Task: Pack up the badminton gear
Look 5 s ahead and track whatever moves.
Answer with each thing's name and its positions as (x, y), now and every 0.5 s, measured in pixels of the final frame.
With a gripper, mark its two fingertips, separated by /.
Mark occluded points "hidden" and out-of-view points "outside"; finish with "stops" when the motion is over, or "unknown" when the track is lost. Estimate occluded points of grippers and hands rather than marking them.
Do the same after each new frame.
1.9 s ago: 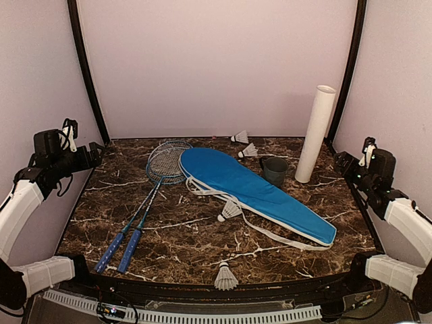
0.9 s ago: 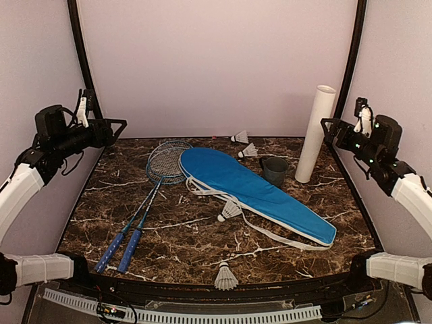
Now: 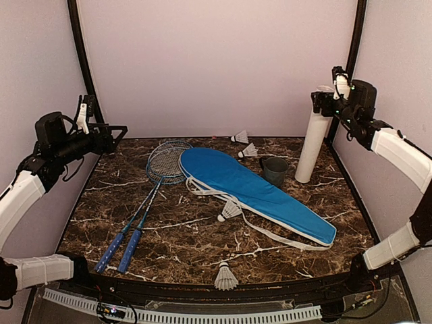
white shuttlecock tube: (315, 134) (315, 134) (312, 121) (279, 115) (260, 122) (224, 137) (188, 165) (179, 169) (177, 174) (175, 186) (181, 205)
clear round tube lid: (326, 89) (326, 89) (327, 75) (300, 64) (282, 66) (248, 77) (215, 105) (211, 110) (212, 120) (217, 141) (233, 173)
dark mug: (274, 171) (274, 171) (274, 171) (256, 171) stops
robot's left gripper: (109, 126)/(127, 129) (109, 126)/(127, 129) (110, 127)/(127, 130) (117, 128)/(133, 134) (127, 131)/(141, 139) (169, 143)/(179, 158) (182, 150)/(194, 170) (184, 155)/(194, 173) (184, 162)/(191, 175) (181, 175)/(188, 189) (191, 202)/(195, 217)
robot's right gripper: (312, 94)/(334, 94) (315, 92)/(332, 91) (319, 81)/(337, 81) (282, 69)/(300, 67) (270, 76)/(289, 73) (233, 82)/(250, 81) (200, 113)/(214, 113) (200, 114)/(214, 116) (199, 125)/(218, 127) (236, 123)/(254, 120) (234, 166)/(240, 162)

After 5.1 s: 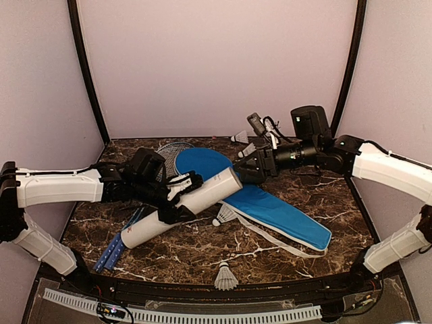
clear round tube lid: (236, 178) (237, 180) (238, 182) (240, 184) (242, 185) (241, 186) (241, 186) (241, 186) (242, 187) (244, 186) (249, 188)
robot's right gripper: (235, 168)/(240, 164) (234, 179)/(239, 176) (235, 184)/(237, 183) (237, 186)/(238, 186) (243, 186)/(243, 186) (245, 187)/(246, 186) (241, 190)/(242, 190) (241, 191)/(241, 190) (240, 191)/(240, 191) (244, 188)/(244, 188) (256, 182)/(256, 182)

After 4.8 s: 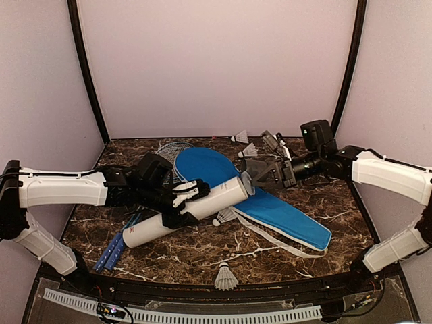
white shuttlecock tube: (185, 212) (179, 205) (170, 194) (163, 186) stops
clear round tube lid: (248, 183) (251, 197) (258, 225) (265, 252) (266, 255) (266, 254) hidden hidden hidden hidden hidden
white shuttlecock: (225, 277) (225, 277) (225, 277) (225, 277) (225, 277) (225, 277) (225, 277) (225, 277) (225, 276) (224, 270) (230, 253)
robot's left gripper: (195, 207)/(198, 223) (193, 207)/(196, 223) (175, 181)/(183, 196) (168, 176)/(177, 191) stops
robot's right gripper: (252, 183)/(252, 183) (259, 184)/(259, 184) (254, 230)/(254, 230) (258, 257)/(258, 257) (249, 258)/(261, 249) (248, 256)/(261, 244) (236, 272)/(248, 257) (227, 281)/(238, 263) (227, 281)/(236, 264) (230, 265)/(230, 264) (235, 246)/(235, 246)

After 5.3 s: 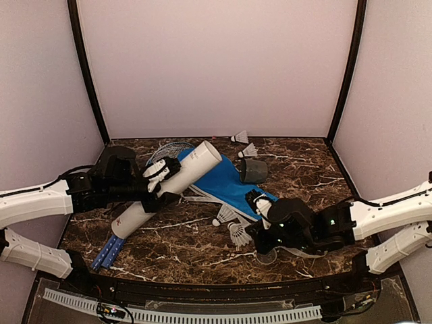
white shuttlecock tube: (167, 190) (175, 199) (179, 207) (179, 211) (180, 213) (180, 215) (180, 214) (177, 210) (169, 200) stops
white shuttlecock: (239, 234) (261, 188) (264, 172) (250, 186) hidden hidden hidden hidden hidden hidden hidden
robot's left gripper: (172, 181)/(180, 197) (180, 190)/(186, 208) (186, 200)/(191, 218) (188, 204)/(192, 223) (189, 206)/(193, 224) (189, 207)/(193, 225) (189, 207)/(192, 225) (185, 202)/(190, 220) (175, 190)/(182, 208) stops
robot's right gripper: (247, 228)/(247, 228) (270, 184)/(270, 184) (273, 173)/(273, 173) (258, 187)/(258, 187) (242, 198)/(242, 198) (230, 204)/(230, 204) (226, 205)/(227, 203) (246, 184)/(252, 179) (258, 184)/(269, 184) (245, 203)/(256, 202) (229, 207)/(238, 205)

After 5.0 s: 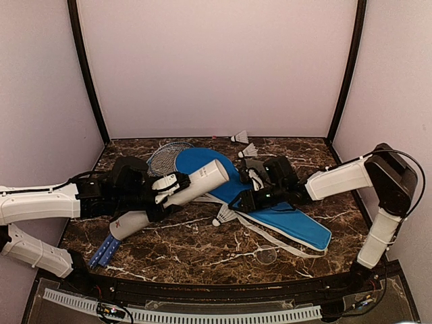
white shuttlecock tube: (169, 200) (169, 200) (169, 200) (168, 200) (164, 194) (162, 189) (163, 191) stops
white shuttlecock: (225, 215) (225, 215) (225, 215) (225, 215) (225, 215) (225, 215) (224, 215) (222, 217) (219, 227) (217, 245) (235, 192)
robot's left gripper: (175, 190)/(182, 208) (175, 191)/(182, 208) (176, 191)/(182, 209) (176, 191)/(182, 209) (166, 179)/(175, 195) (166, 179)/(175, 195) (168, 181)/(177, 198) (169, 183)/(177, 199) stops
robot's right gripper: (229, 207)/(238, 206) (222, 212)/(231, 209) (221, 212)/(230, 209) (224, 212)/(232, 209) (252, 182)/(272, 182) (242, 199)/(262, 197) (219, 211)/(228, 208) (221, 211)/(221, 211) (218, 221)/(219, 221) (212, 245)/(212, 245) (238, 185)/(238, 185)

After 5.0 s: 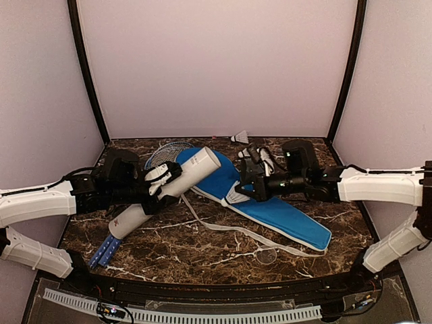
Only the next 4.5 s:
white shuttlecock tube: (165, 193) (167, 197) (169, 198) (169, 200) (169, 200) (168, 200) (164, 196) (155, 186) (155, 186) (159, 189)
white shuttlecock: (235, 195) (236, 157) (219, 166) hidden hidden hidden hidden hidden hidden hidden
robot's left gripper: (170, 184)/(178, 200) (173, 188)/(180, 205) (175, 190)/(182, 207) (176, 191)/(182, 209) (177, 192)/(183, 210) (175, 192)/(182, 210) (167, 183)/(175, 199) (160, 175)/(170, 190) (160, 175)/(169, 190) (164, 178)/(173, 194)
robot's right gripper: (235, 190)/(236, 190) (244, 152)/(244, 152) (224, 165)/(224, 165) (217, 173)/(217, 173) (213, 178)/(213, 178) (221, 173)/(226, 170) (248, 153)/(263, 151) (248, 149)/(265, 148) (259, 144)/(272, 144) (253, 144)/(262, 145)

